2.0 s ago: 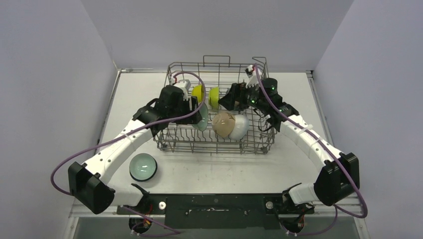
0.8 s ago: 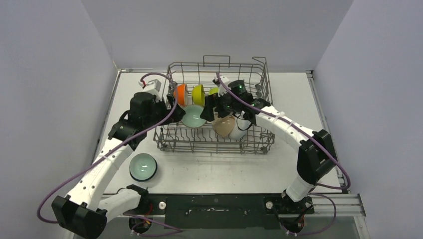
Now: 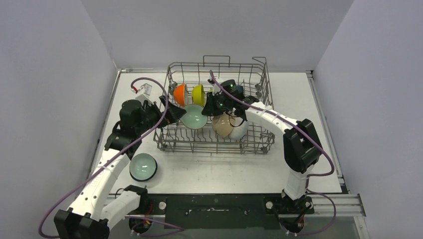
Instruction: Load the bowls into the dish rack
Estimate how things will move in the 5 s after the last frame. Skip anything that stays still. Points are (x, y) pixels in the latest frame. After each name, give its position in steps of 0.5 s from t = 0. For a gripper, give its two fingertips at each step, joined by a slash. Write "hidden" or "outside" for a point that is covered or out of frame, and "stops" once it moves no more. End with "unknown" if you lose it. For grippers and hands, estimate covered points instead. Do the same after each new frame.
pale green bowl: (194, 117) (203, 114) (201, 109) (199, 109) (199, 108) (202, 106) (197, 119) (196, 120) (198, 120) stops
robot's left gripper: (171, 115)/(185, 110) (180, 116)/(187, 109) (190, 116)/(196, 110) (196, 114)/(200, 109) (196, 115)/(201, 110) (194, 109)/(206, 106) (191, 116)/(205, 118) (190, 118)/(205, 121) (192, 117)/(207, 120) (194, 117)/(209, 120) (195, 122)/(209, 125)
robot's right gripper: (203, 113)/(204, 113) (214, 106)/(215, 106) (209, 105)/(210, 105) (207, 105)/(208, 105) (205, 105)/(214, 104) (216, 102)/(230, 100) (224, 99)/(238, 97) (224, 100)/(239, 98) stops

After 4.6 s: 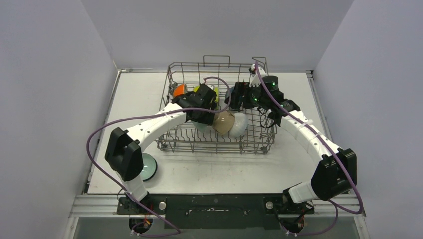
tan bowl: (224, 123) (224, 123) (223, 123) (222, 122) (221, 123) (220, 123) (218, 124) stops
robot's left gripper: (194, 118)/(209, 122) (195, 122)/(209, 126) (193, 124)/(207, 125) (192, 125)/(208, 125) (190, 120)/(208, 120) (194, 115)/(210, 116) (191, 112)/(207, 113) (189, 113)/(204, 114) (188, 116)/(203, 116) (193, 123)/(202, 123) (194, 122)/(204, 122)
robot's right gripper: (226, 101)/(241, 99) (227, 101)/(242, 99) (226, 102)/(240, 100) (225, 102)/(239, 100) (222, 109)/(237, 106) (216, 117)/(232, 112) (213, 117)/(227, 114) (209, 123)/(222, 119) (208, 117)/(224, 112) (214, 117)/(220, 115) (213, 117)/(219, 115)

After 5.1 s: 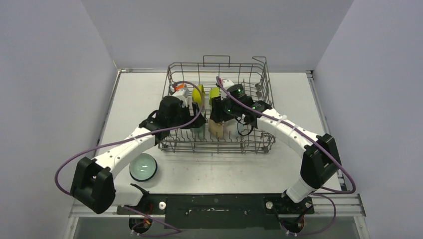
pale green bowl: (143, 166) (143, 166) (143, 166) (143, 166) (144, 167) (145, 167) (140, 160) (134, 140) (149, 118) (191, 109) (196, 108)
robot's left gripper: (192, 121)/(205, 120) (164, 106)/(182, 104) (138, 130)/(155, 119) (132, 158)/(140, 138) (144, 164)/(147, 151) (149, 156)/(149, 153) (142, 147)/(142, 146) (133, 133)/(134, 132) (155, 101)/(155, 101) (194, 100)/(195, 99) (198, 98)/(198, 97)
robot's right gripper: (211, 117)/(219, 114) (208, 113)/(221, 108) (208, 116)/(222, 109) (209, 118)/(224, 112) (209, 118)/(224, 112) (209, 118)/(224, 111) (209, 118)/(224, 112) (207, 119)/(222, 111) (203, 115)/(217, 107) (193, 123)/(206, 111) (191, 115)/(207, 105)

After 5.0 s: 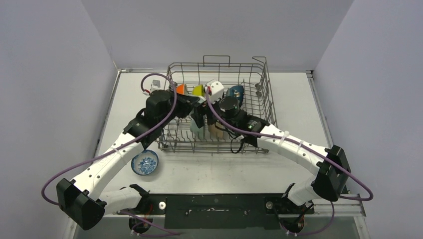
pale green bowl: (196, 108) (196, 114) (205, 108) (207, 107) (205, 109) (203, 111) (202, 112) (202, 112) (202, 112) (200, 112) (195, 108)
robot's left gripper: (198, 99)/(198, 98) (200, 102)/(200, 100) (184, 96)/(188, 85) (174, 107)/(184, 101) (186, 120)/(193, 117) (193, 119)/(200, 116) (195, 117)/(201, 114) (195, 115)/(201, 112) (193, 116)/(201, 112) (192, 115)/(198, 111) (185, 111)/(193, 108)
robot's right gripper: (192, 114)/(206, 105) (203, 109)/(205, 108) (212, 105)/(214, 104) (209, 111)/(211, 111) (203, 113)/(204, 112) (203, 113)/(204, 113) (202, 113)/(203, 113) (202, 113)/(203, 113) (202, 113)/(203, 113) (201, 113)/(205, 111) (200, 113)/(209, 110)

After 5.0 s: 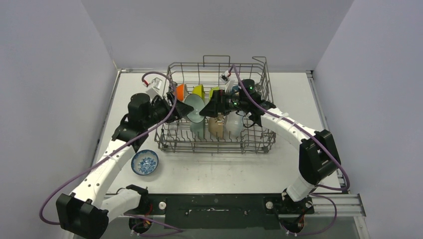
pale green bowl: (194, 108) (185, 114) (179, 120) (176, 122) stops
robot's left gripper: (184, 110)/(192, 108) (169, 117)/(181, 116) (169, 114)/(181, 114) (173, 112)/(178, 112) (170, 116)/(183, 116) (180, 122)/(187, 122) (185, 122)/(185, 122) (177, 122)/(185, 123) (181, 126)/(184, 127) (175, 124)/(186, 127) (160, 111)/(177, 111)
robot's right gripper: (200, 113)/(210, 110) (209, 105)/(221, 102) (211, 107)/(222, 104) (212, 107)/(223, 104) (202, 113)/(214, 106) (205, 115)/(219, 109) (207, 119)/(210, 118) (215, 112)/(216, 112) (220, 111)/(222, 110) (223, 112)/(225, 112) (206, 115)/(210, 113)

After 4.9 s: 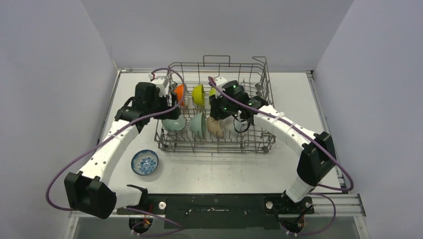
pale green bowl: (174, 122) (171, 121) (171, 121) (171, 120) (178, 114) (188, 106) (189, 105) (187, 107) (187, 109) (186, 110) (177, 112)
robot's left gripper: (162, 111)/(180, 113) (133, 120)/(146, 110) (136, 123)/(147, 112) (138, 121)/(148, 111) (140, 120)/(150, 110) (156, 114)/(166, 104) (172, 114)/(181, 103) (177, 115)/(186, 101) (183, 114)/(188, 104) (183, 114)/(188, 104) (169, 117)/(178, 109)
robot's right gripper: (211, 115)/(214, 113) (175, 126)/(180, 122) (161, 131)/(168, 125) (162, 127)/(163, 126) (167, 122)/(169, 121) (183, 109)/(184, 109) (183, 111)/(184, 110) (180, 111)/(181, 110) (180, 113)/(181, 112) (179, 113)/(185, 106) (193, 107)/(203, 100)

